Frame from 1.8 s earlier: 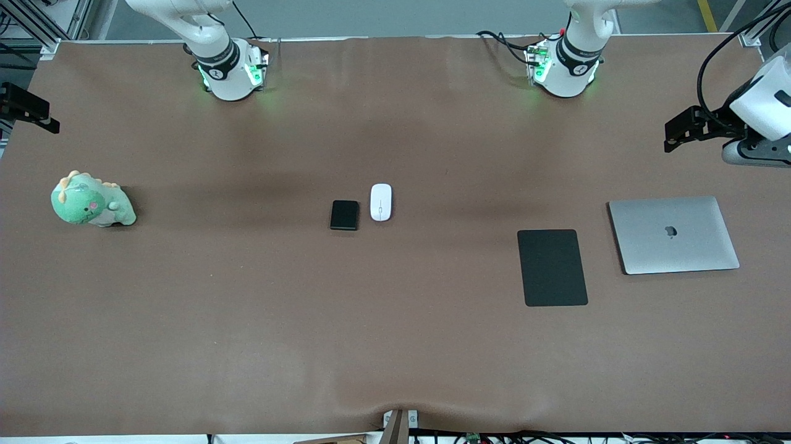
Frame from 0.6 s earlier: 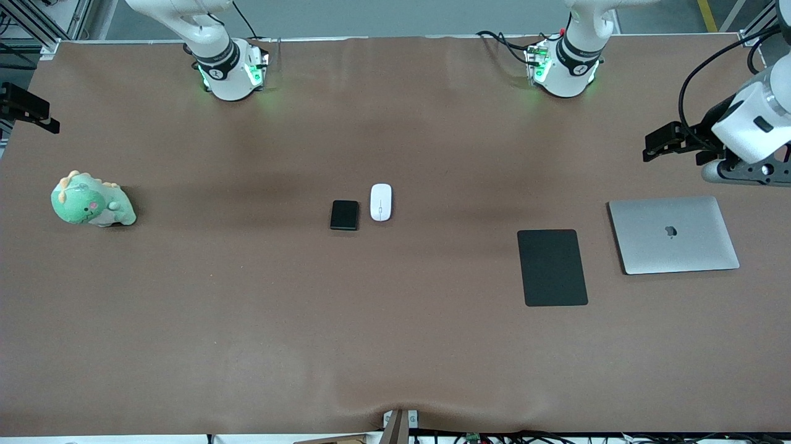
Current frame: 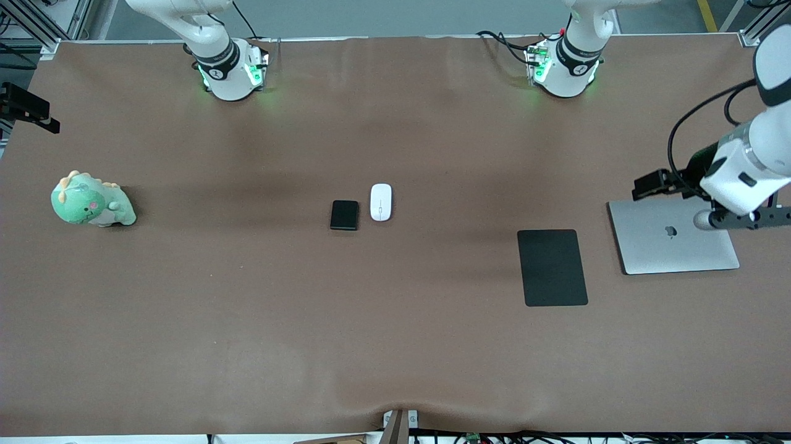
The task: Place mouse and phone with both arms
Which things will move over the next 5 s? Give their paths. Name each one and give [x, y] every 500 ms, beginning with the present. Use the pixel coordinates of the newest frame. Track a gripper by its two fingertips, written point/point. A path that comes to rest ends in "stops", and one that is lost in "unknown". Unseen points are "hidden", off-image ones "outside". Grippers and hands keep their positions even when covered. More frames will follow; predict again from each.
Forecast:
robot's left gripper: [636, 197]/[681, 195] [633, 249]/[674, 240] [612, 271]/[649, 258] [582, 273]/[619, 260] [534, 255]/[573, 244] [479, 219]/[519, 213] [423, 196]/[461, 196] [395, 193]/[431, 197] [378, 198]/[412, 204] [366, 197]/[398, 199] [369, 201]/[400, 201]
robot's right gripper: [3, 135]/[57, 129] [3, 135]/[58, 128] [3, 135]/[57, 128] [3, 134]/[57, 128] [2, 134]/[56, 128] [2, 134]/[56, 128] [2, 136]/[56, 130] [6, 142]/[59, 137] [15, 142]/[66, 136] [39, 160]/[86, 154] [69, 175]/[114, 167]

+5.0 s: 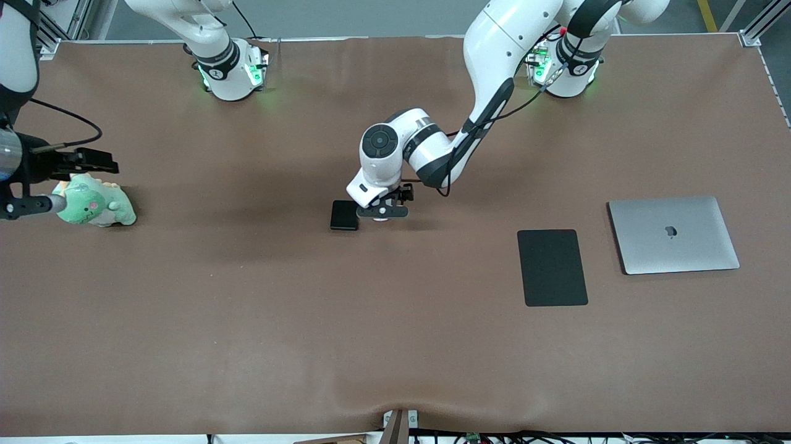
white computer mouse: [381, 202] [381, 202] [381, 202] hidden hidden hidden hidden hidden [511, 235] [527, 243] [539, 259]
robot's left gripper: [369, 201]/[400, 201] [365, 204]/[396, 204] [365, 205]/[395, 205] [371, 206]/[390, 206] [373, 210]/[393, 210] [391, 213]/[413, 212] [423, 234]/[446, 230] [469, 251]/[493, 247] [504, 245]/[527, 243] [521, 253]/[543, 252] [528, 265]/[550, 266]
robot's right gripper: [70, 175]/[115, 168] [112, 184]/[155, 181] [150, 195]/[190, 196] [198, 198]/[237, 199] [225, 202]/[262, 203] [261, 205]/[296, 205] [302, 211]/[334, 213] [318, 215]/[349, 217] [329, 214]/[359, 217] stops

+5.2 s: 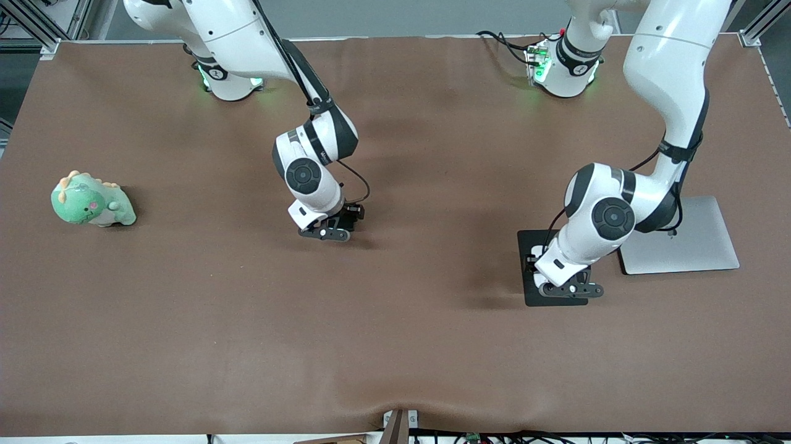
small black phone: [342, 216] [303, 225] [262, 230] [213, 224] [187, 222] [176, 221] stops
robot's left gripper: [532, 272]/[554, 272] [549, 277]/[571, 279] [544, 278]/[565, 280] [542, 276]/[563, 279] [538, 276]/[571, 281] [556, 273]/[592, 277] [587, 258]/[627, 259] [616, 235]/[661, 236] [640, 202]/[688, 203] [649, 172]/[699, 176] [659, 159]/[711, 164]
robot's right gripper: [331, 215]/[355, 217] [294, 226]/[318, 232] [250, 228]/[276, 234] [203, 224]/[228, 229] [166, 221]/[192, 222] [163, 219]/[188, 220] [164, 218]/[189, 220] [161, 218]/[191, 219] [145, 231]/[178, 232] [123, 244]/[158, 245] [78, 251]/[117, 251]

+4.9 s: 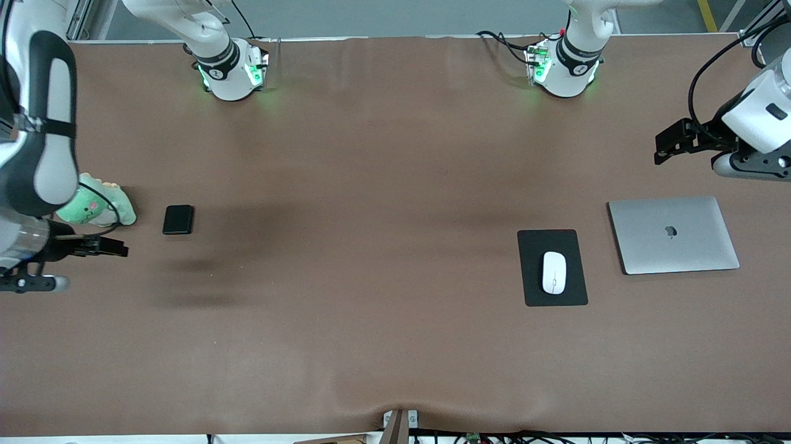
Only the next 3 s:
robot's left gripper: [658, 161]/[710, 165] [674, 151]/[728, 157] [669, 152]/[722, 157] [669, 153]/[722, 156] [662, 153]/[717, 159] stops
robot's right gripper: [85, 253]/[123, 252] [35, 233]/[79, 231] [3, 200]/[48, 194] outside/[37, 143] [1, 123]/[51, 115] outside/[43, 115] outside/[36, 131]

